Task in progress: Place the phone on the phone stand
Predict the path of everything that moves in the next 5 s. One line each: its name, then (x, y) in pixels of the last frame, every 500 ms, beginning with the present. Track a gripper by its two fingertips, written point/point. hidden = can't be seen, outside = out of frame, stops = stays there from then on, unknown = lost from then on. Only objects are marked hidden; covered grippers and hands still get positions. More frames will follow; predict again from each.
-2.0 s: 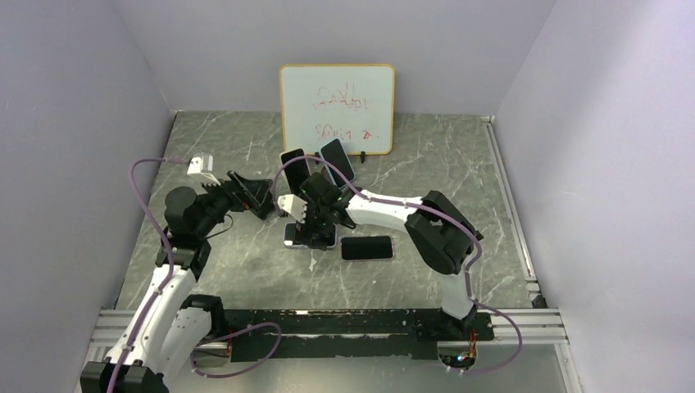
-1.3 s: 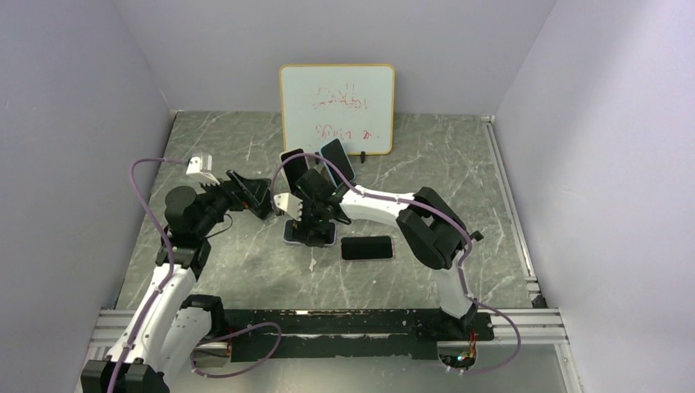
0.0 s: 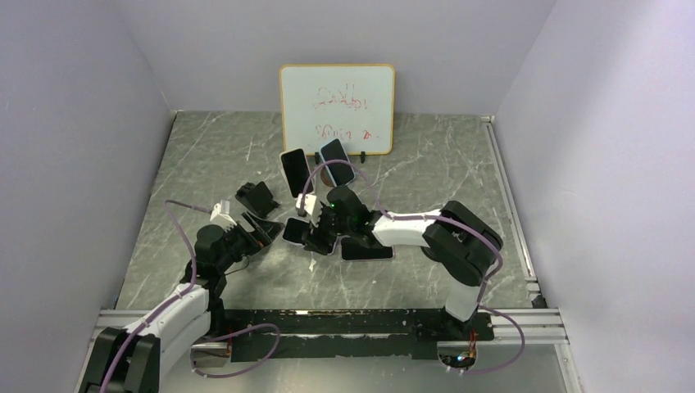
phone with lavender case: (309, 236) (299, 225) (299, 225) (296, 225) (284, 208) (266, 179) (258, 185) (257, 186) (258, 190) stops
robot's left gripper: (267, 233)/(282, 224) (274, 226)/(285, 220) (275, 219)/(281, 216) (279, 217)/(280, 217) (270, 200)/(272, 200) (252, 154)/(254, 156) (252, 168)/(254, 169) (250, 170)/(251, 171) (253, 177)/(254, 178) (252, 175)/(253, 176) (235, 161)/(255, 172)
robot's right gripper: (304, 246)/(310, 223) (295, 237)/(302, 213) (295, 238)/(301, 214) (295, 238)/(301, 214) (358, 162)/(390, 143) (365, 198)/(392, 178) (364, 214)/(385, 189) (364, 218)/(384, 191) (365, 221)/(385, 193) (365, 221)/(385, 193) (375, 190)/(402, 179)

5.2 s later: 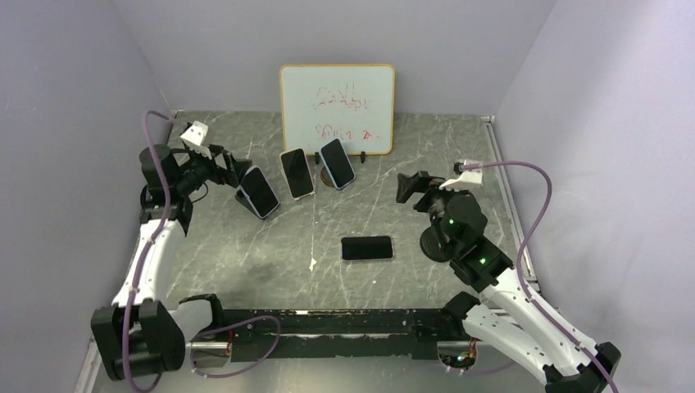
black round-base phone stand: (446, 239) (446, 239) (446, 239) (446, 239) (446, 239) (451, 237) (454, 236) (453, 234) (443, 224) (395, 191) (379, 192)
robot's left gripper: (223, 148)/(250, 161) (241, 153)/(264, 161) (284, 175)/(301, 186) (295, 182)/(312, 194) (306, 192)/(322, 207) (318, 205)/(333, 224) (318, 207)/(333, 225) (320, 209)/(335, 227) (317, 207)/(334, 223) (310, 200)/(329, 216) (304, 198)/(324, 213)
robot's right gripper: (401, 173)/(433, 178) (430, 179)/(461, 192) (425, 198)/(457, 198) (422, 206)/(449, 203) (401, 212)/(431, 205) (432, 210)/(466, 213) (448, 208)/(480, 214) (457, 222)/(469, 224) (450, 212)/(454, 213) (397, 180)/(402, 181) (373, 175)/(387, 177)

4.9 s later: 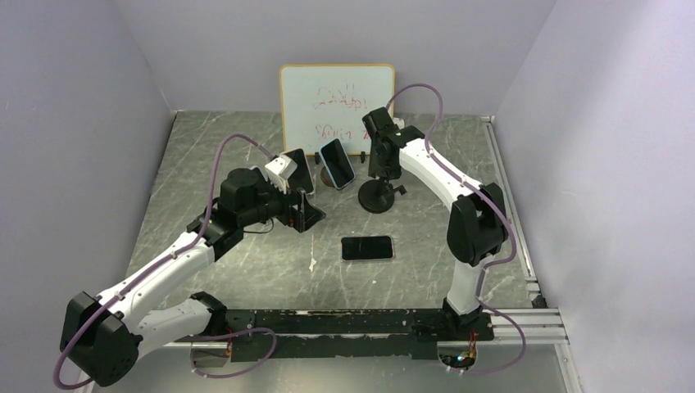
black phone with pink edge: (367, 248) (367, 248) (367, 248) (367, 248) (367, 248) (365, 248) (362, 249) (349, 249) (339, 249) (342, 245) (345, 229)
robot's left gripper: (304, 198)/(324, 213) (304, 199)/(324, 213) (304, 199)/(323, 214) (300, 199)/(318, 214) (299, 206)/(316, 219) (300, 207)/(316, 219) (301, 236)/(319, 240) (305, 253)/(323, 252) (317, 249)/(330, 249) (327, 246)/(328, 246) (333, 221)/(334, 223)
robot's right gripper: (375, 176)/(387, 178) (361, 132)/(391, 134) (354, 229)/(370, 205) (357, 253)/(362, 226) (360, 260)/(363, 234) (360, 261)/(363, 236) (354, 261)/(358, 237) (342, 261)/(347, 237) (329, 261)/(334, 236) (328, 255)/(335, 224) (364, 180)/(379, 152)

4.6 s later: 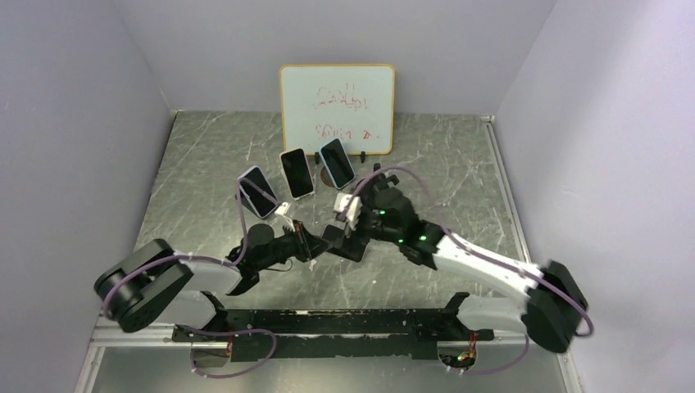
black phone with pink edge: (344, 243) (345, 223) (346, 236) (347, 239) (345, 233) (347, 233) (353, 222) (361, 197) (353, 197) (341, 204) (337, 205)
robot's left gripper: (331, 242)/(332, 243) (332, 220)/(333, 222) (331, 230)/(332, 232) (334, 234)/(334, 236) (333, 227)/(334, 229) (333, 228)/(333, 230) (331, 218)/(335, 235) (314, 201)/(328, 228) (326, 200)/(337, 227) (341, 212)/(344, 229) (342, 224)/(343, 226)
robot's right gripper: (331, 241)/(341, 207) (358, 200)/(366, 176) (355, 226)/(356, 205) (347, 232)/(346, 217) (342, 233)/(342, 220) (333, 247)/(333, 227) (332, 239)/(332, 237) (349, 193)/(349, 191) (338, 194)/(338, 193) (326, 203)/(326, 201) (321, 204)/(321, 201)

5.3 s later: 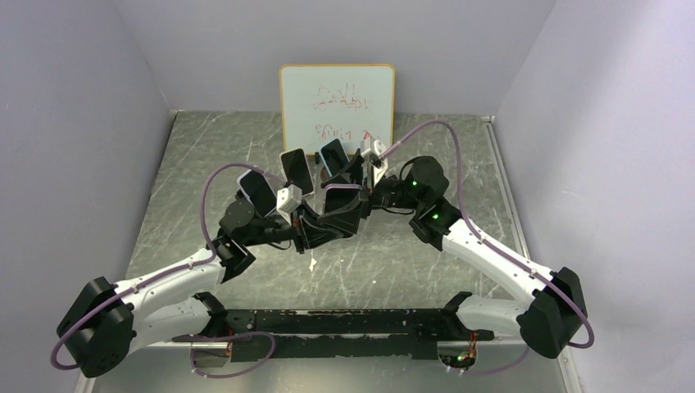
black phone with pink edge: (342, 210) (342, 211) (342, 212) (340, 212) (339, 212) (339, 212) (339, 212) (339, 212) (342, 209) (368, 198) (403, 184)
robot's left gripper: (343, 230)/(343, 233) (342, 232)/(343, 234) (342, 231)/(342, 234) (340, 230)/(341, 233) (340, 230)/(341, 233) (341, 229)/(341, 232) (341, 230)/(341, 233) (341, 230)/(341, 233) (340, 230)/(340, 233) (341, 211)/(349, 226) (352, 194)/(364, 206)
robot's right gripper: (317, 218)/(320, 186) (318, 217)/(321, 188) (319, 218)/(322, 188) (333, 213)/(336, 184) (326, 206)/(327, 193) (327, 205)/(327, 200) (325, 201)/(325, 189) (321, 203)/(321, 189) (319, 201)/(319, 198) (371, 163)/(372, 161) (398, 156)/(400, 155)

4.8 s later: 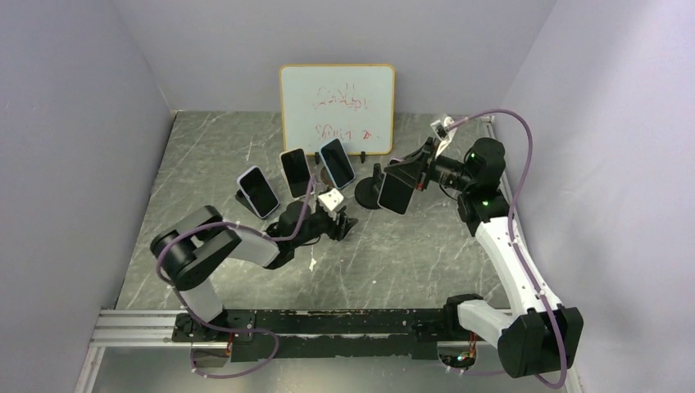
black phone with pink edge: (399, 187) (406, 183) (401, 188) (401, 190) (393, 202) (372, 222) (360, 222) (349, 223) (342, 221) stops
black round-base phone stand: (374, 189) (374, 189) (374, 189) (373, 192) (363, 204) (348, 220) (347, 225) (350, 224) (352, 221) (349, 217) (347, 215)
robot's left gripper: (348, 207)/(359, 220) (360, 189)/(372, 201) (378, 175)/(388, 188) (388, 178)/(391, 183) (374, 195)/(375, 199) (362, 210)/(363, 214) (361, 215)/(362, 219) (364, 214)/(365, 219) (361, 209)/(362, 213) (356, 204)/(359, 208) (354, 201)/(357, 205)
robot's right gripper: (386, 166)/(387, 164) (392, 166)/(393, 164) (389, 169)/(390, 167) (389, 170)/(389, 168) (387, 180)/(387, 178) (354, 215)/(355, 213) (340, 212)/(340, 210) (331, 211)/(331, 209) (319, 209)/(320, 207) stops

